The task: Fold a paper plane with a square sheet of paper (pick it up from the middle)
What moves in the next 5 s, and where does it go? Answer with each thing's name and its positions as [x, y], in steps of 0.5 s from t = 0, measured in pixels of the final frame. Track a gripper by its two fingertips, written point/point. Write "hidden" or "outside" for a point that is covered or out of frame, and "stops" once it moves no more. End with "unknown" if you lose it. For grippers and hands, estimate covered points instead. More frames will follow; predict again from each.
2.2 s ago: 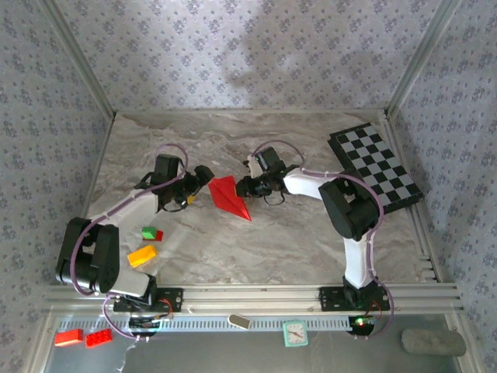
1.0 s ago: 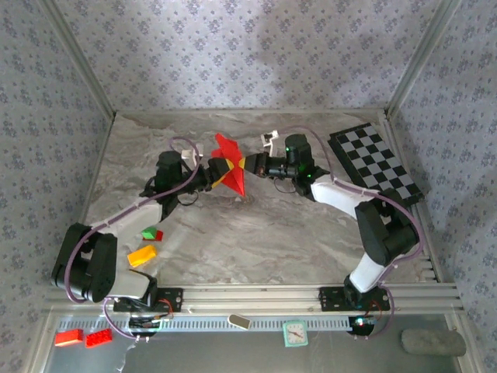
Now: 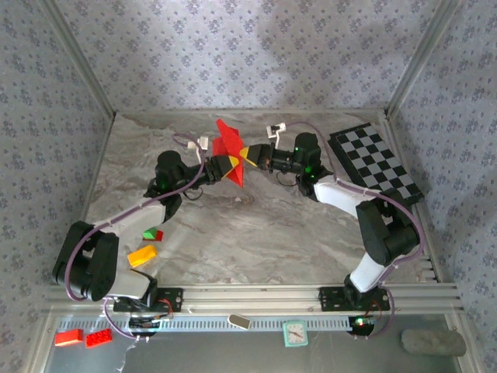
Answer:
red folded paper: [230, 151] [234, 151] [232, 154] [221, 159] [204, 177] [211, 180] [218, 184] [225, 188] [231, 191] [235, 191] [237, 191]
robot's left gripper: [236, 164]/[238, 161] [237, 162]/[238, 161] [233, 166]/[234, 166] [223, 171]/[225, 171] [212, 187]/[213, 188] [215, 193]/[217, 194] [221, 195]/[227, 198] [232, 199]/[241, 201] [242, 207]/[252, 209] [246, 205]/[260, 202] [225, 194]/[239, 187]
robot's right gripper: [241, 153]/[241, 153] [241, 153]/[241, 153] [261, 151]/[267, 156] [282, 162]/[295, 165] [290, 168]/[303, 172] [292, 169]/[305, 174] [291, 170]/[304, 175] [291, 170]/[304, 176] [295, 172]/[307, 178] stops

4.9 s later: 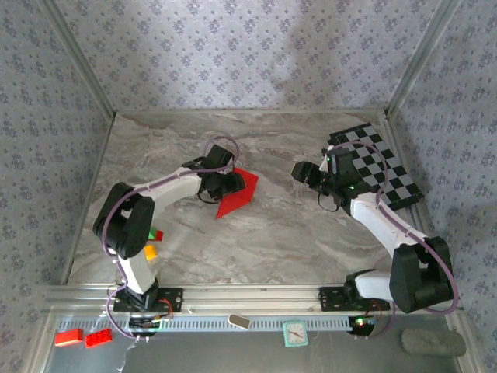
red folded paper: [237, 190] [237, 194] [239, 194] [247, 197] [256, 200] [263, 202] [266, 202] stops
robot's left gripper: [227, 194]/[241, 187] [226, 198]/[237, 192] [228, 199]/[234, 196] [229, 199]/[236, 196] [238, 206]/[245, 201] [249, 210]/[254, 206] [249, 212]/[253, 209] stops
robot's right gripper: [295, 170]/[309, 178] [286, 177]/[299, 183] [247, 179]/[252, 181] [245, 182]/[250, 184] [264, 189]/[270, 192] [272, 193]/[278, 197] [273, 189]/[284, 197] [276, 205]/[286, 215] [272, 205]/[279, 214] stops

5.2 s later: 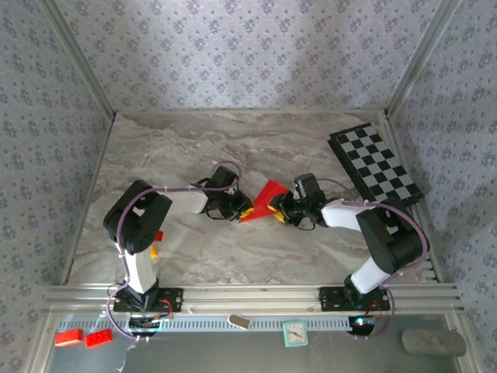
red folded paper: [267, 201] [267, 199] [268, 197] [268, 195] [269, 193] [271, 191] [272, 193] [273, 195] [275, 197] stops
robot's left gripper: [249, 212]/[252, 210] [249, 212]/[252, 209] [244, 209]/[253, 203] [243, 198]/[259, 199] [251, 197]/[263, 207] [254, 203]/[261, 212] [257, 203]/[262, 208] [259, 205]/[261, 208] [261, 207]/[261, 207] [263, 212]/[263, 212] [262, 211]/[262, 211]
robot's right gripper: [270, 206]/[275, 213] [268, 207]/[271, 212] [269, 209]/[269, 209] [270, 198]/[270, 199] [272, 196]/[272, 196] [271, 194]/[272, 194] [271, 196]/[272, 197] [270, 195]/[274, 202] [282, 181]/[293, 196] [288, 181]/[300, 197] [292, 183]/[305, 196]

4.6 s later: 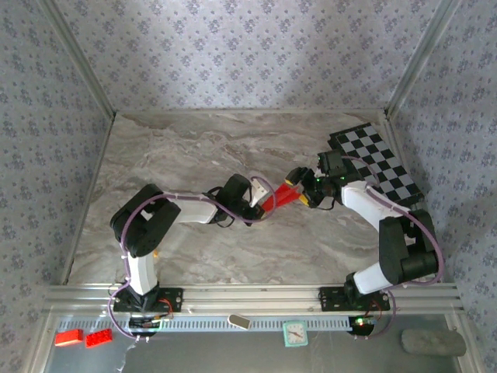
robot's right gripper: [288, 181]/[300, 197] [292, 184]/[306, 196] [289, 192]/[302, 199] [280, 201]/[293, 206] [275, 200]/[287, 204] [274, 201]/[286, 205] stops

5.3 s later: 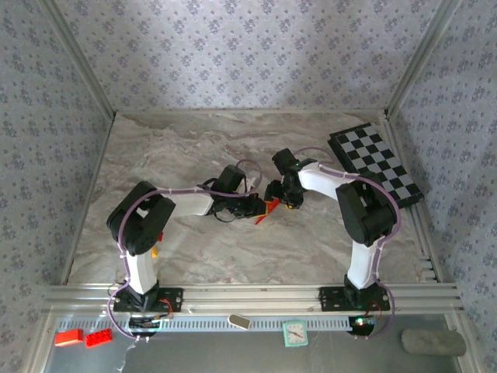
robot's right gripper: [271, 202]/[288, 207] [271, 202]/[288, 207] [272, 203]/[288, 207] [275, 204]/[288, 208] [275, 205]/[288, 208] [276, 205]/[288, 208] [276, 205]/[288, 209] [276, 205]/[288, 209] [276, 205]/[288, 208] [280, 196]/[292, 202] [274, 194]/[278, 195]

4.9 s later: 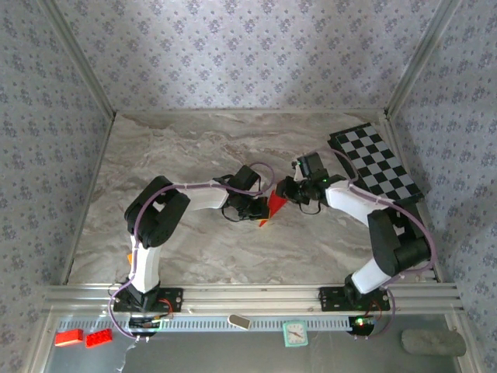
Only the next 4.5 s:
robot's right gripper: [277, 192]/[282, 194] [270, 197]/[272, 198] [274, 200]/[277, 201] [276, 202]/[278, 203] [273, 203]/[274, 204] [273, 203]/[274, 204] [279, 196]/[281, 197] [285, 196]/[287, 196] [286, 194]/[288, 195] [302, 182]/[303, 183]

